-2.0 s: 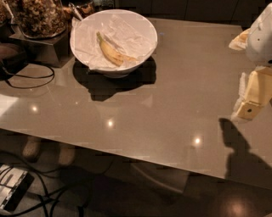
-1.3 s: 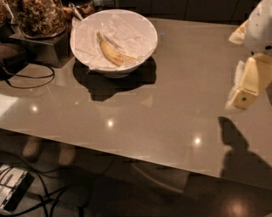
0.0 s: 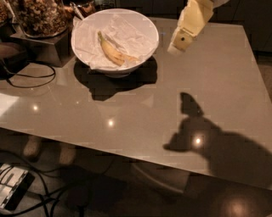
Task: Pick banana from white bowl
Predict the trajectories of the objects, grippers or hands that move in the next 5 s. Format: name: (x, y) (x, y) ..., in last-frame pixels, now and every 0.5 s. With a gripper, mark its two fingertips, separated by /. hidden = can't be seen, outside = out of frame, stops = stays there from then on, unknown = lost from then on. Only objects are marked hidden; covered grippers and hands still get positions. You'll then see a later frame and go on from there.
robot gripper: (173, 53)/(177, 0) (140, 49)/(146, 0) (126, 44)/(136, 0) (118, 37)/(141, 1) (110, 32)/(143, 4) (107, 33)/(138, 11) (110, 37)/(129, 25) (111, 43)/(128, 31) (111, 47)/(128, 36) (112, 51)/(128, 40) (113, 56)/(128, 45)

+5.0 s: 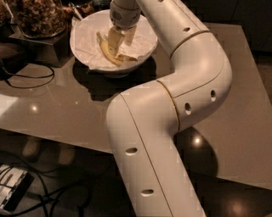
yellow banana: (114, 53) (114, 53) (114, 53) (114, 54) (113, 54) (113, 54) (113, 55) (113, 52) (114, 48) (117, 40) (115, 39)
robot gripper: (113, 56)/(128, 45) (112, 58)/(129, 47) (113, 61)/(129, 49) (114, 63)/(129, 52) (116, 64)/(128, 54) (118, 65)/(127, 56) (119, 65)/(125, 58) (117, 60)/(123, 54) (117, 54)/(123, 47) (120, 45)/(126, 38) (117, 44)/(124, 38)

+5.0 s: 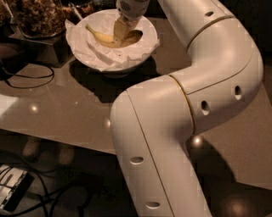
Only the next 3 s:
yellow banana: (115, 39) (117, 37) (119, 36) (116, 35) (111, 33) (105, 39) (99, 45)
robot gripper: (117, 44)/(124, 38) (120, 43)/(126, 36) (122, 42)/(128, 35) (119, 41)/(126, 34) (115, 41)/(122, 33) (110, 47)/(116, 38) (104, 53)/(111, 44)

